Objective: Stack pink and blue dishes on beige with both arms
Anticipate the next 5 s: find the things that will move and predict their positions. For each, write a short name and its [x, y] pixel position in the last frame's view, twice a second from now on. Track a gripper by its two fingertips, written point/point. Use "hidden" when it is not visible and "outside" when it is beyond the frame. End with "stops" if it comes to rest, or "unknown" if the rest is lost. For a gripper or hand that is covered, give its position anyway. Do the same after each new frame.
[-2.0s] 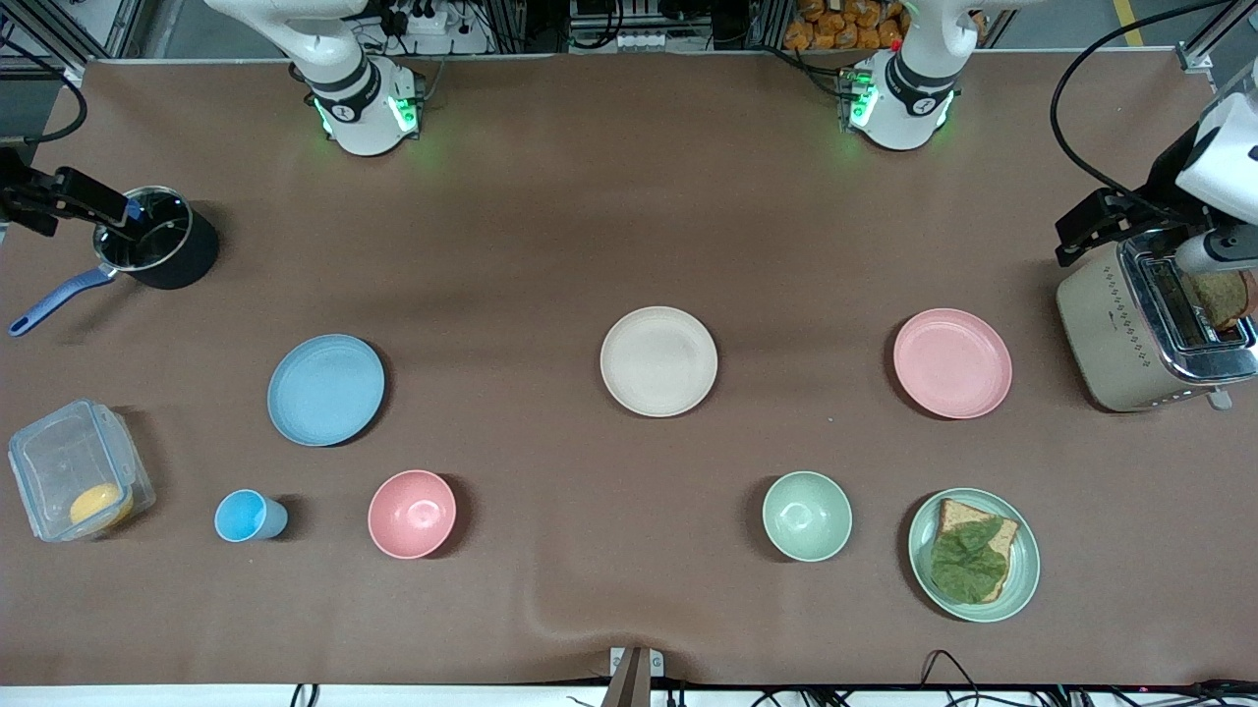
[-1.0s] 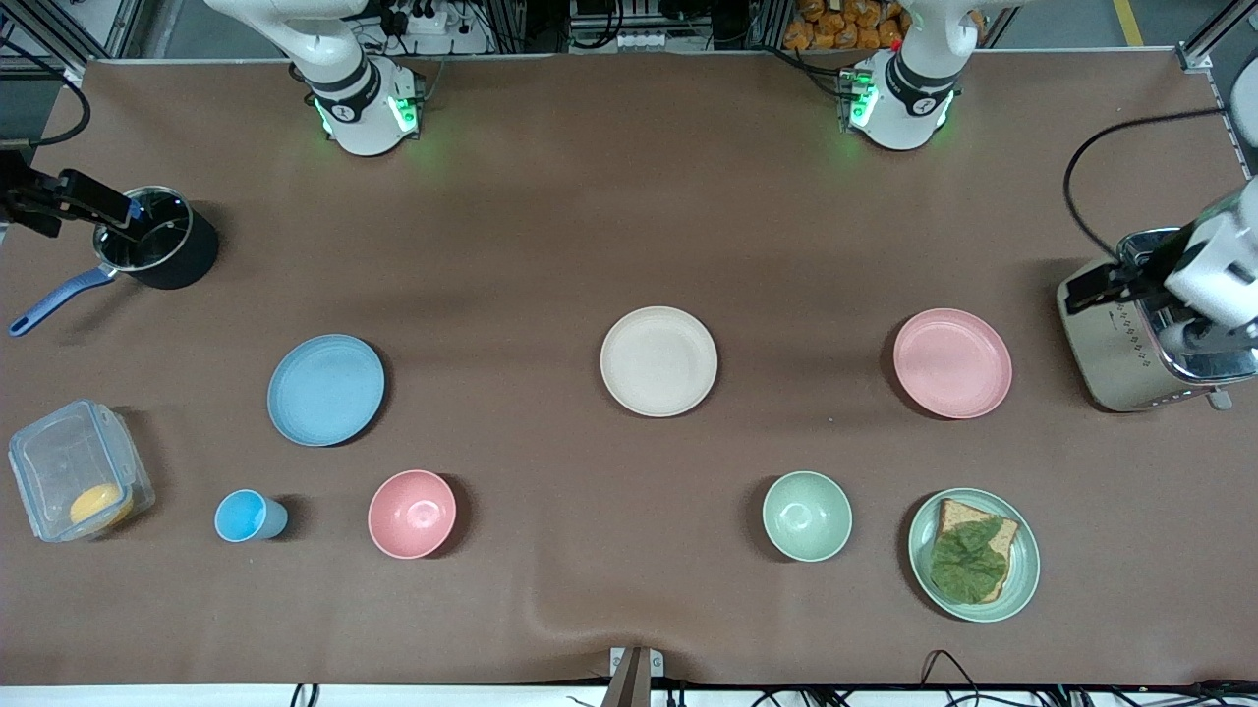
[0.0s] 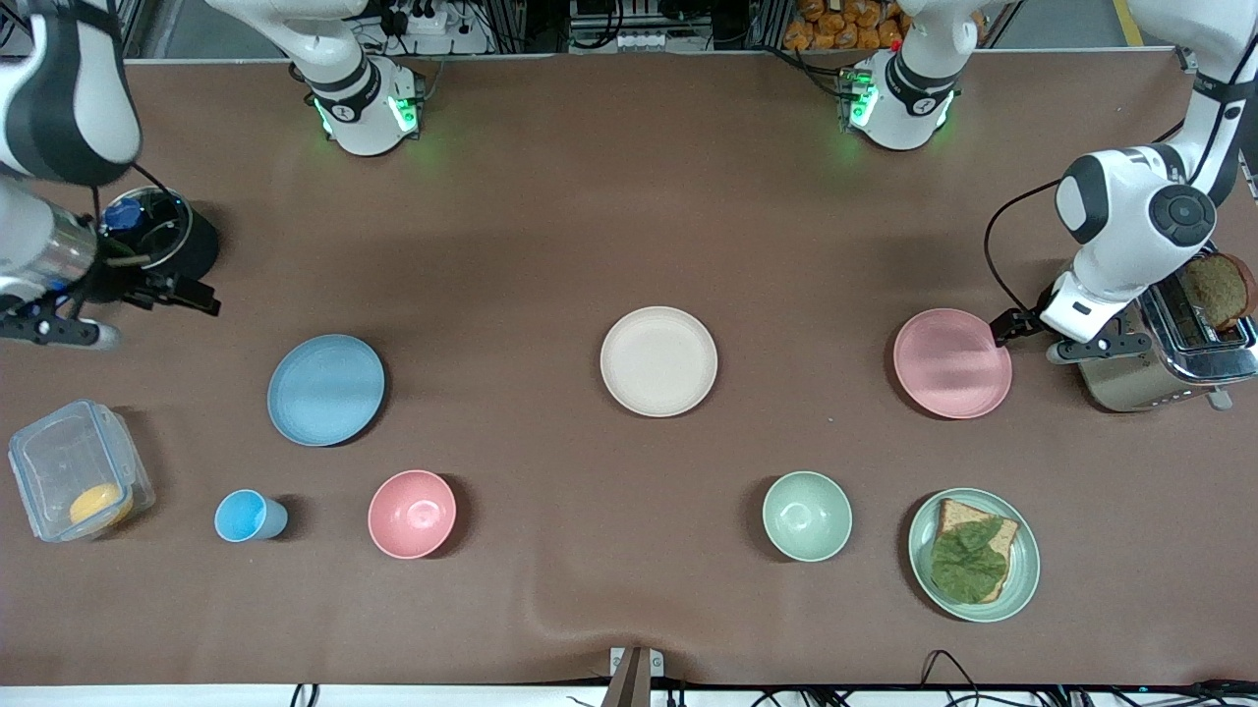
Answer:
pink plate: [953, 363] [953, 363] [953, 363] [951, 363] [919, 363] [830, 359] [742, 356] [673, 354] [662, 354] stops
blue plate: [326, 389] [326, 389] [326, 389] [326, 391] [324, 401] [322, 395] [320, 389] [328, 384] [379, 377] [423, 368] [488, 344]
robot's left gripper: [1000, 344]/[1053, 338] [988, 346]/[1033, 341] [992, 347]/[1013, 345] [992, 349]/[1004, 348] [983, 368]/[986, 368] [870, 367]/[873, 367] [739, 335]/[742, 334] [727, 341]/[730, 340] [713, 337]/[716, 337] [699, 349]/[719, 343] [777, 390]/[836, 371]
robot's right gripper: [154, 304]/[215, 310] [214, 357]/[266, 364] [247, 384]/[294, 391] [267, 393]/[288, 397] [277, 392]/[277, 392] [261, 385]/[261, 385] [260, 377]/[260, 377] [276, 377]/[276, 377] [337, 374]/[337, 374] [373, 369]/[373, 369] [419, 359]/[419, 359]

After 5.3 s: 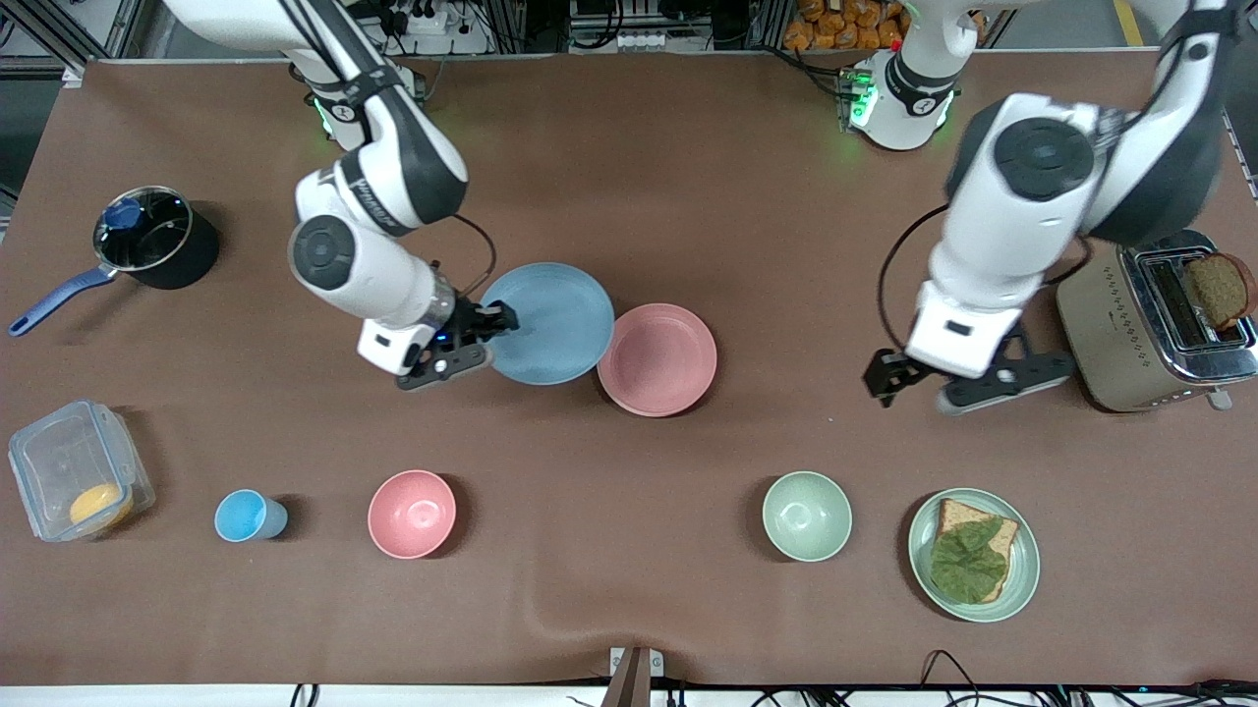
blue plate: [546, 322] [605, 319] [645, 329] [656, 340] [658, 349] [657, 354] stops
robot's left gripper: [882, 401]/[950, 381] [1035, 326]/[1114, 310] [1057, 312]/[1138, 296] [1055, 310]/[1137, 294] [1052, 309]/[1133, 294] [1051, 309]/[1133, 293] [1055, 309]/[1136, 293] [1055, 309]/[1137, 293] [1055, 309]/[1137, 293] [1060, 303]/[1144, 288] [1046, 290]/[1126, 276]
robot's right gripper: [487, 340]/[487, 340] [551, 342]/[551, 342] [591, 352]/[591, 352] [607, 361]/[607, 361] [604, 370]/[604, 370] [595, 387]/[616, 376] [510, 399]/[567, 377] [355, 404]/[418, 387] [270, 371]/[336, 363] [166, 288]/[236, 289] [102, 238]/[175, 237]

